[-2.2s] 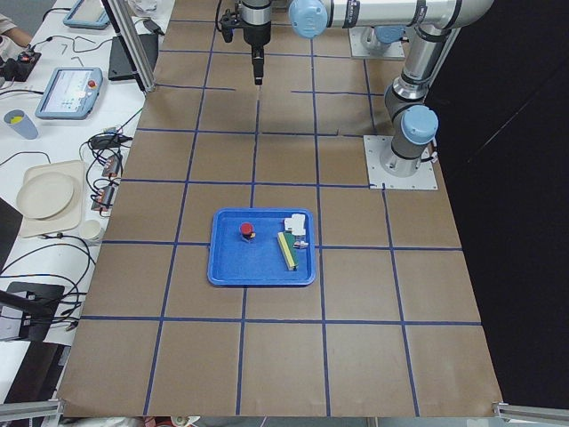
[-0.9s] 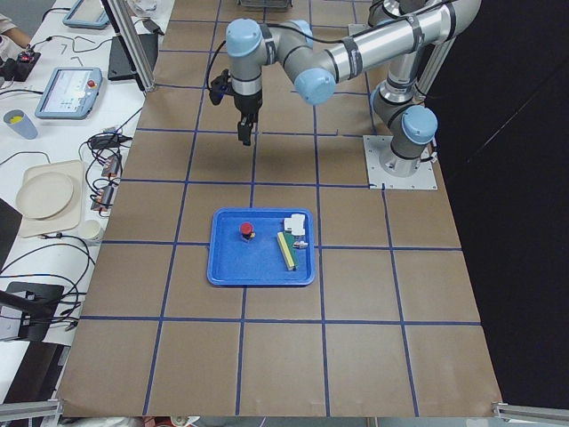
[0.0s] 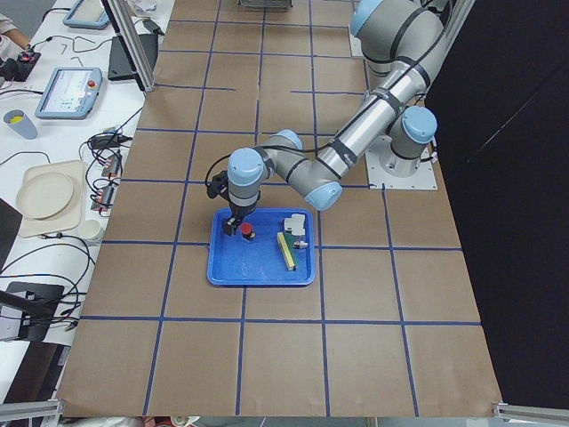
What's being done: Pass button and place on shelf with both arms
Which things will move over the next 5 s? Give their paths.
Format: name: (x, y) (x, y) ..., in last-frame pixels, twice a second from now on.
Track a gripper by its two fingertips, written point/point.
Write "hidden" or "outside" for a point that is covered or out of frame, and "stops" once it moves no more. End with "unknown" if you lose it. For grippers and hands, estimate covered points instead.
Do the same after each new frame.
red push button: (247, 231) (247, 231) (247, 231) (247, 231) (247, 231) (247, 231) (248, 229) (253, 214) (258, 182) (266, 127) (273, 71)
robot's left gripper: (234, 232)/(249, 211) (236, 236)/(255, 218) (242, 238)/(259, 222) (242, 240)/(256, 227) (240, 240)/(252, 227) (242, 238)/(254, 224) (242, 234)/(251, 224) (246, 226)/(254, 217) (256, 188)/(263, 178) (264, 122)/(268, 110) (268, 76)/(270, 64)

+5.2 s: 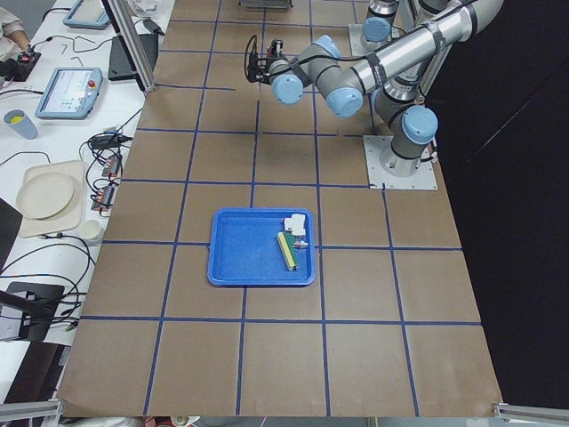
red push button: (276, 45) (279, 33) (281, 20) (284, 14) stops
robot's left gripper: (271, 62)/(272, 50) (280, 35)/(281, 23) (279, 29)/(279, 17) (282, 24)/(283, 12) stops
robot's right gripper: outside outside outside outside (266, 2)/(289, 4) (268, 6)/(292, 8) (271, 11)/(294, 12) (270, 10)/(294, 11) (273, 13)/(297, 13) (276, 14)/(300, 14) (280, 12)/(304, 11)

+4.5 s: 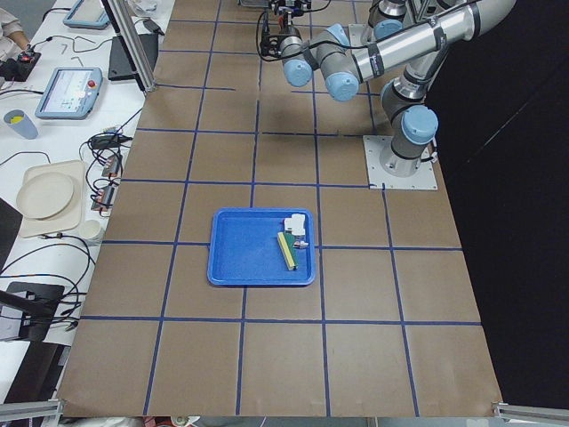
robot's left gripper: (283, 24)/(284, 12) (283, 23)/(284, 11) (283, 23)/(284, 12) (283, 23)/(284, 12) (284, 23)/(285, 12) (284, 24)/(285, 12) (284, 24)/(285, 12) (284, 24)/(285, 12) (283, 24)/(284, 12) (283, 29)/(285, 10) (282, 41)/(284, 14)

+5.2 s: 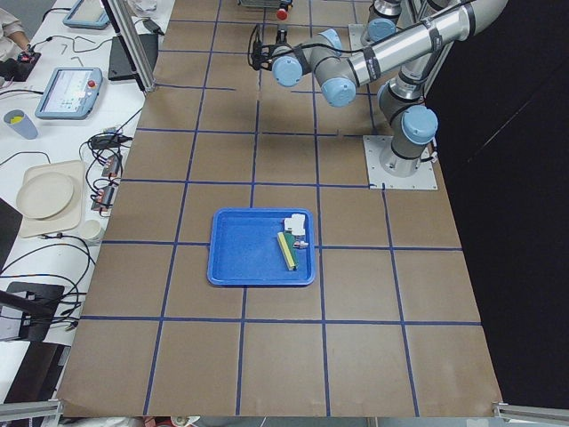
robot's left gripper: (278, 59)/(280, 32) (270, 94)/(268, 68) (266, 114)/(264, 91) (261, 114)/(261, 93) (263, 89)/(264, 70) (267, 80)/(266, 60) (268, 83)/(267, 65) stops
robot's right gripper: (280, 1)/(291, 2) outside outside outside outside outside outside outside outside outside outside

